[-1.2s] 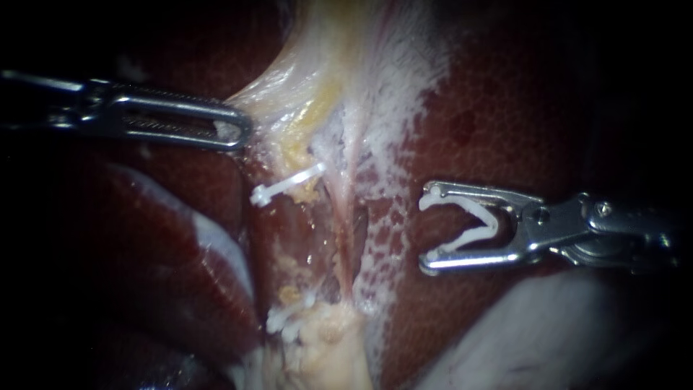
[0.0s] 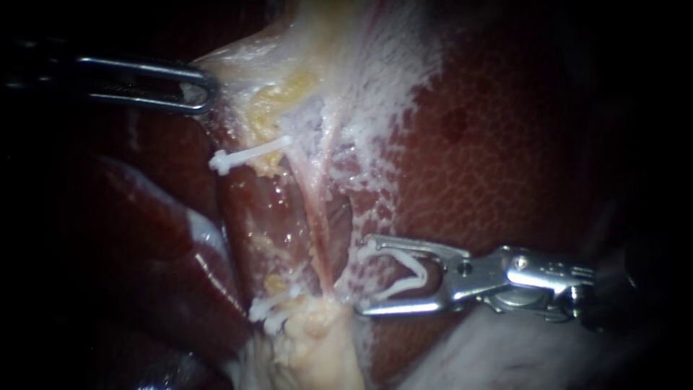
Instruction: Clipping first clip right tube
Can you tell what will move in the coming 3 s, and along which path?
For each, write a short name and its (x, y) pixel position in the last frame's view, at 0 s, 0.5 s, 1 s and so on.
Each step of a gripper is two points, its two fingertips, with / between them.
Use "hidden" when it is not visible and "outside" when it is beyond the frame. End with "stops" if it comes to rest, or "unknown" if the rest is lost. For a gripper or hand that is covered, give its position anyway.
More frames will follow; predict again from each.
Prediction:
white surgical clip: (393, 273) (359, 276) (340, 292) (332, 301) (329, 295) stops
right gripper: (365, 241)/(356, 310) (334, 244)/(322, 312) (317, 260)/(301, 328) (309, 271)/(292, 337) (302, 274)/(290, 319) (299, 284)/(294, 303) (300, 287)/(295, 307)

